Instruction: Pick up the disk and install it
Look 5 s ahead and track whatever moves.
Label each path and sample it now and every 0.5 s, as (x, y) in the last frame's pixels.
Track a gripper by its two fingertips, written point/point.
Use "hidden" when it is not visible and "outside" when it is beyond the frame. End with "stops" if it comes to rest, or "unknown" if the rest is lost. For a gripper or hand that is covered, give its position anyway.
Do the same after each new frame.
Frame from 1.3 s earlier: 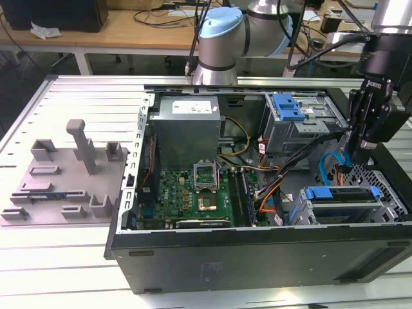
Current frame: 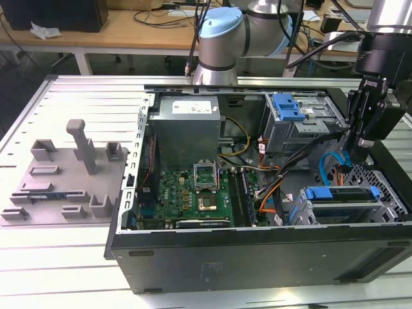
gripper: (352, 154)/(357, 161) (352, 155)/(358, 161) (352, 157)/(355, 160) (352, 158)/(353, 160) (352, 158)/(353, 160) (355, 159)/(357, 160) (354, 158)/(356, 160) (358, 151)/(359, 153) (358, 153)/(360, 155) (358, 156)/(360, 158) (359, 161)/(361, 163)

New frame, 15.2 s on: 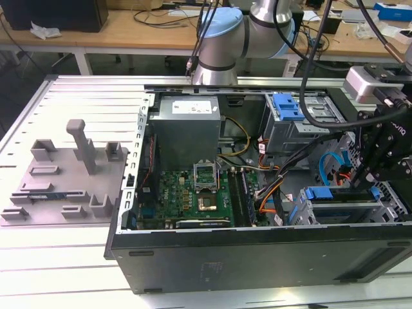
gripper: (359, 184)/(361, 187) (359, 184)/(361, 187) (359, 184)/(361, 188) (359, 185)/(361, 188) (358, 185)/(360, 189) (357, 186)/(359, 190) (357, 188)/(358, 191) (356, 188)/(358, 192) (356, 185)/(360, 192) (359, 178)/(364, 185) (362, 171)/(367, 179)

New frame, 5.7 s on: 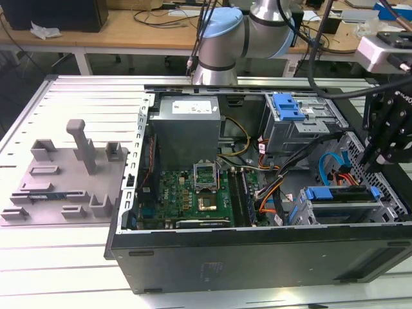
gripper: (367, 164)/(371, 171) (367, 159)/(372, 167) (367, 159)/(372, 166) (367, 159)/(372, 166) (367, 159)/(372, 166) (367, 159)/(372, 166) (364, 155)/(369, 162) (363, 154)/(368, 160) (359, 149)/(371, 164) (356, 150)/(368, 165) (353, 150)/(365, 164)

